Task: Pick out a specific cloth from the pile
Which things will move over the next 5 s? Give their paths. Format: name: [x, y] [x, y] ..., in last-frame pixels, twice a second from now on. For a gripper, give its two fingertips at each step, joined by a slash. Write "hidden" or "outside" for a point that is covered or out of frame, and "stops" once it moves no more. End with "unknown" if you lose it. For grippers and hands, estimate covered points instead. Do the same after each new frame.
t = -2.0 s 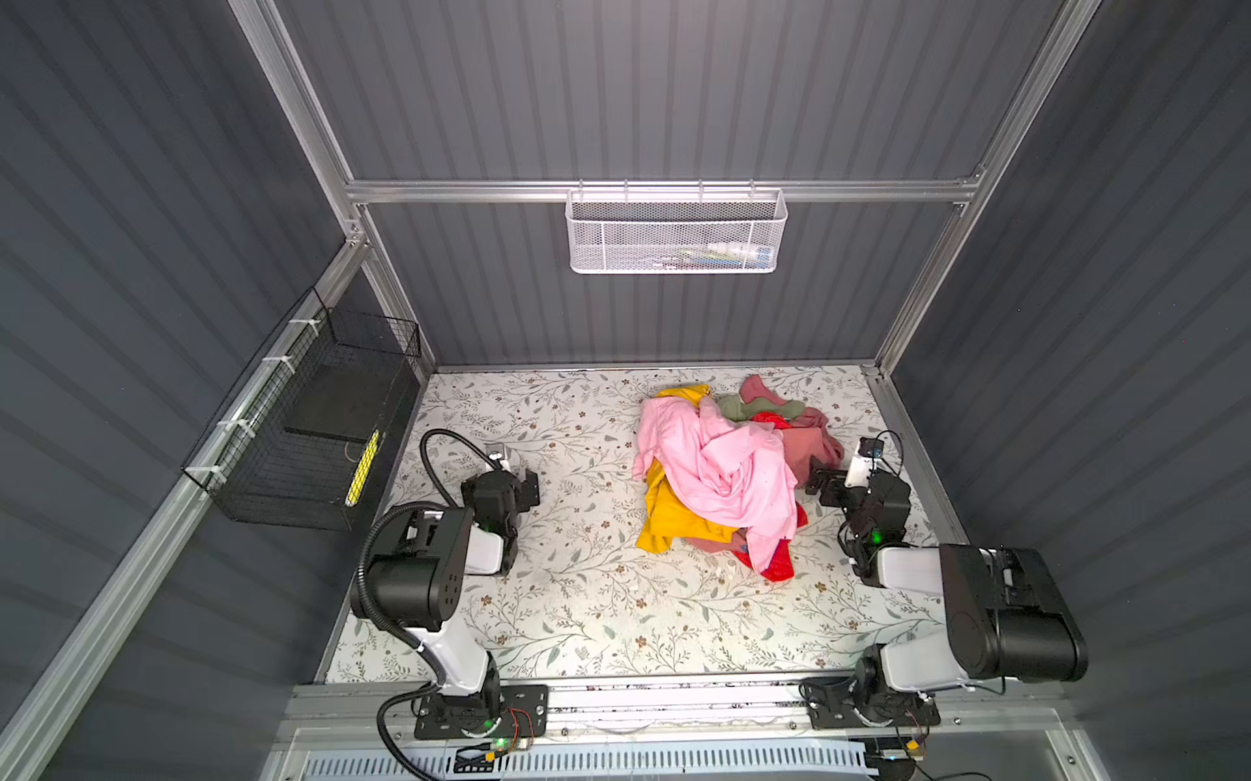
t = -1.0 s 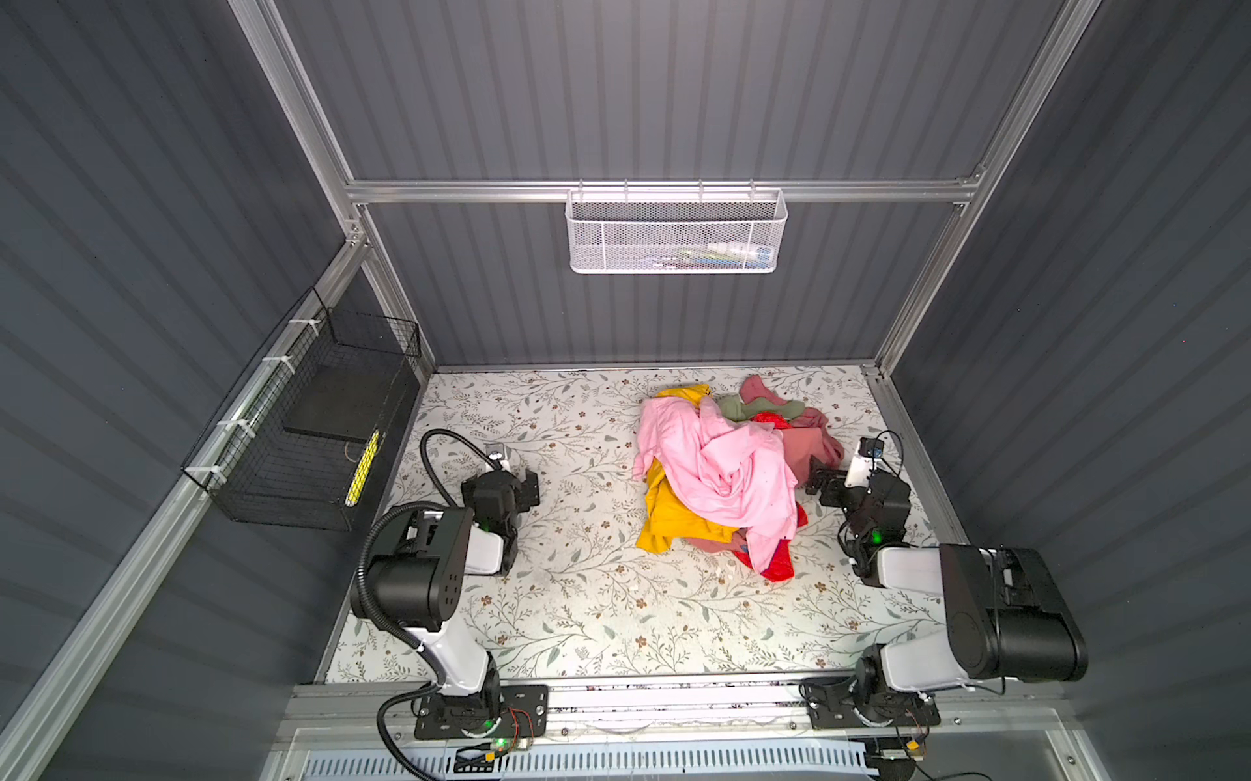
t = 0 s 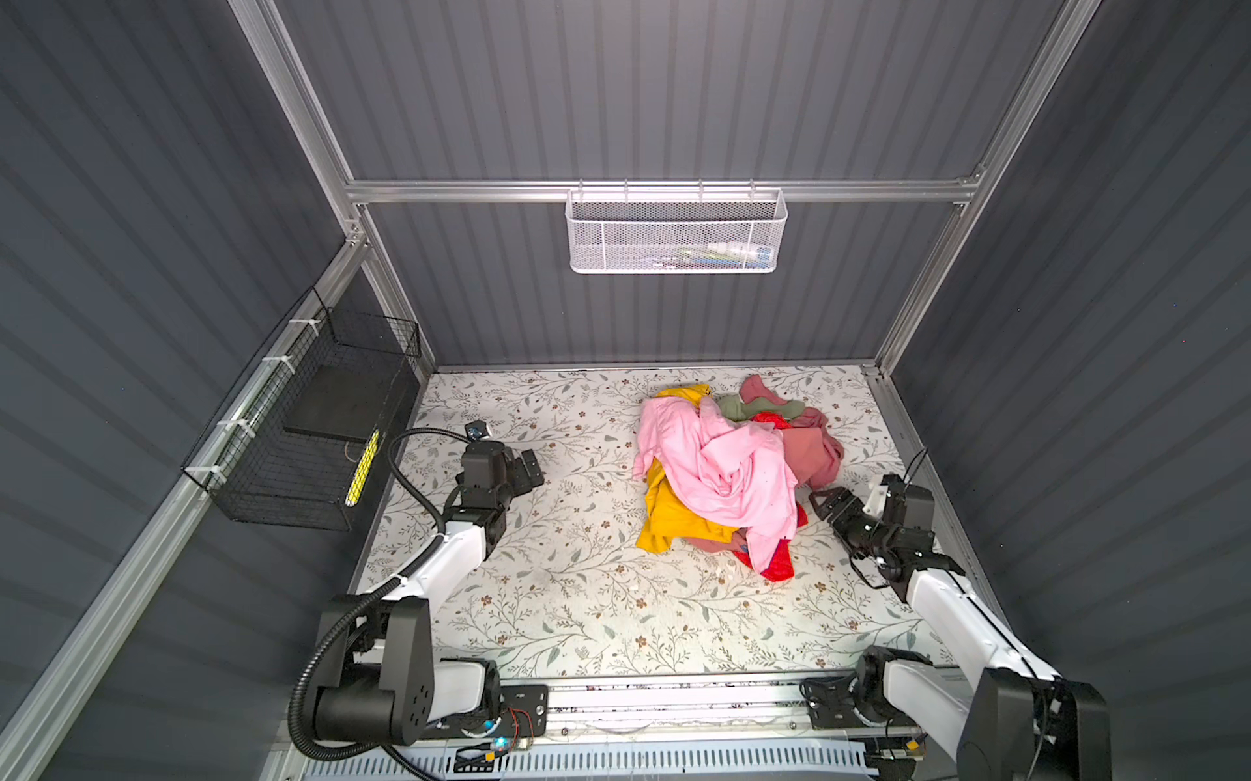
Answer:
red cloth: [770, 514] [770, 514] [770, 514] [770, 513] [792, 504] [809, 484] [811, 461] [808, 441] [797, 412] [786, 375] [741, 433]
robot's left gripper: [485, 471]/[530, 456] [488, 477]/[533, 461] [490, 478]/[534, 462] [490, 481]/[534, 466] [496, 480]/[542, 468] [530, 472]/[576, 469] [580, 462]/[624, 468] [609, 456]/[653, 465] [615, 456]/[659, 466] [614, 456]/[658, 465] [592, 457]/[641, 461]
robot's right gripper: [813, 493]/[833, 516] [789, 541]/[805, 560] [778, 540]/[791, 554] [779, 535]/[780, 535] [802, 512]/[803, 512] [823, 459]/[823, 459] [821, 422]/[821, 422] [814, 380]/[814, 380] [818, 317]/[818, 317] [806, 265]/[806, 265] [720, 363]/[720, 364]

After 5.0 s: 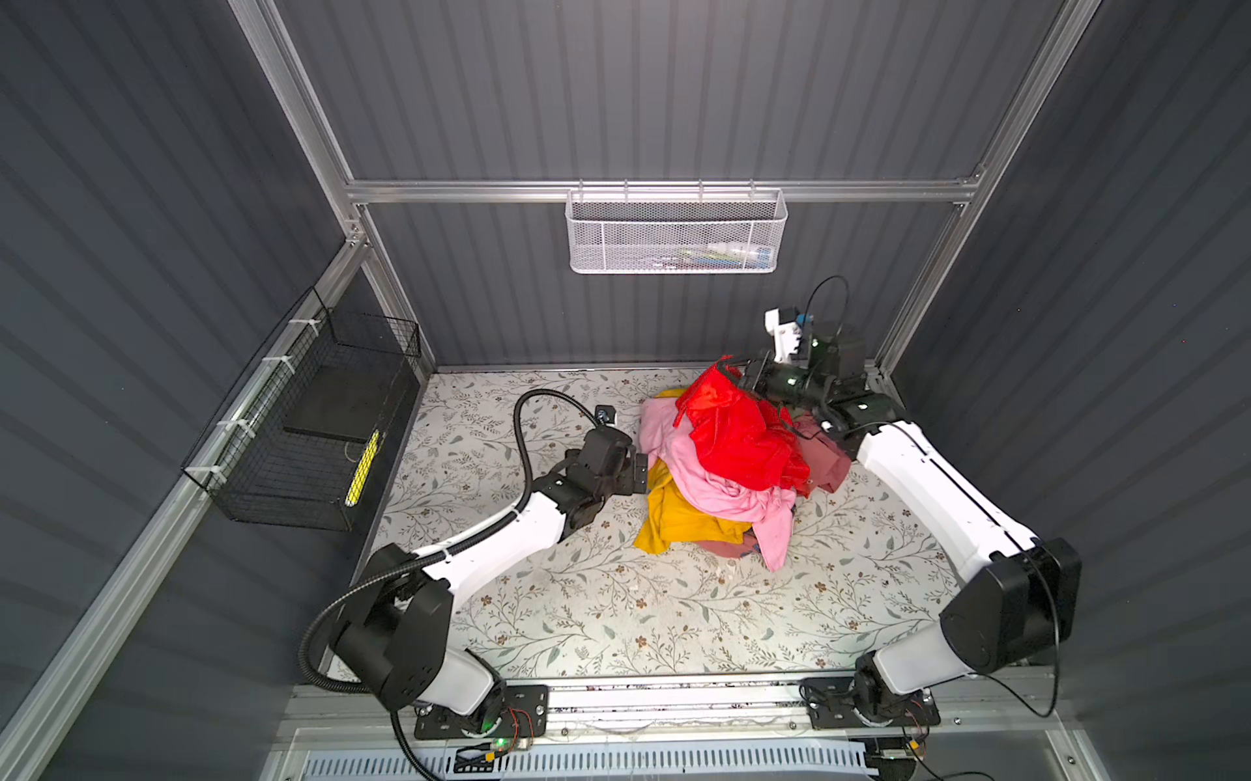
red cloth: [741, 433] [719, 439] [721, 437] [718, 436] [714, 434] [724, 433] [735, 433] [693, 407] [598, 392] [533, 395] [512, 411]
robot's left gripper: [592, 457]/[641, 461] [589, 467]/[639, 476] [643, 437]/[690, 460] [745, 432]/[785, 468] [751, 452]/[787, 478] [763, 453]/[765, 454] [769, 412]/[770, 413] [651, 276]/[652, 276] [513, 258]/[514, 258] [449, 257]/[450, 258] [506, 322]/[508, 322]
robot's right gripper: [720, 363]/[720, 364] [658, 414]/[676, 420] [733, 390]/[775, 398] [848, 430]/[893, 457] [847, 438]/[891, 465] [845, 439]/[889, 466] [837, 442]/[879, 468] [828, 440]/[868, 464] [816, 435]/[852, 457] [810, 436]/[845, 457] [802, 436]/[837, 457]

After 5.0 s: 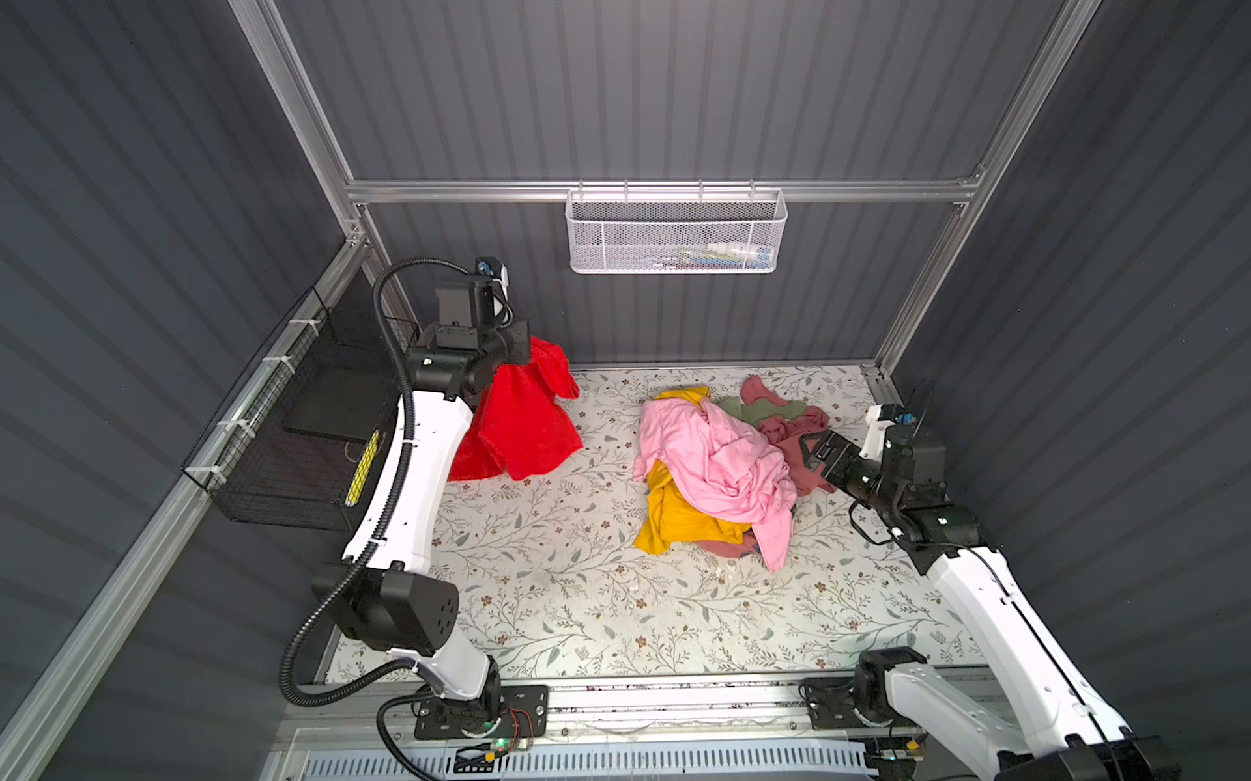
red cloth: [510, 412] [517, 410] [528, 407] [533, 438] [532, 458] stops
robot's left gripper: [511, 327]/[512, 327] [539, 329]/[540, 329] [527, 293]/[528, 292] [505, 335]/[507, 335] [486, 393]/[487, 393] [531, 443]/[533, 443] [557, 476]/[560, 476] [537, 485]/[576, 482] [529, 466]/[575, 467] [546, 465]/[574, 470] [547, 463]/[550, 463]
robot's right gripper: [802, 436]/[836, 457] [797, 437]/[830, 456] [783, 435]/[816, 454] [782, 434]/[815, 453] [779, 435]/[812, 454] [768, 439]/[801, 456] [764, 438]/[797, 454] [768, 439]/[804, 455] stops

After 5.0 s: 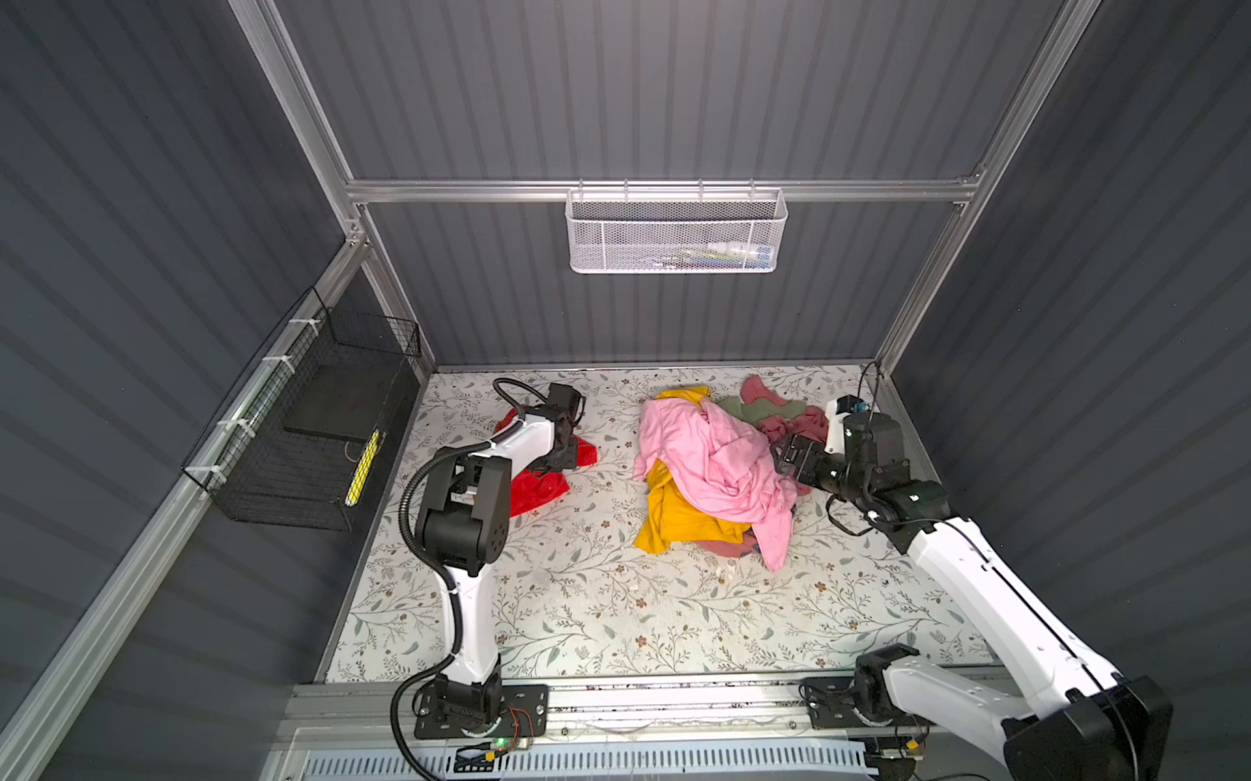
red cloth: [532, 463] [514, 433] stops
robot's left gripper: [548, 463]/[551, 463] [517, 410]/[520, 410] [522, 432]/[525, 432] [513, 436]/[546, 440] [489, 417]/[538, 417] [475, 483]/[526, 477] [473, 493]/[522, 485] [472, 483]/[521, 473] [484, 482]/[531, 478] stops
robot's right gripper: [772, 443]/[812, 456] [772, 441]/[812, 454] [773, 442]/[813, 455] [775, 445]/[818, 457] [800, 446]/[850, 451] [815, 493]/[867, 495] [812, 473]/[861, 476] [815, 455]/[862, 457] stops

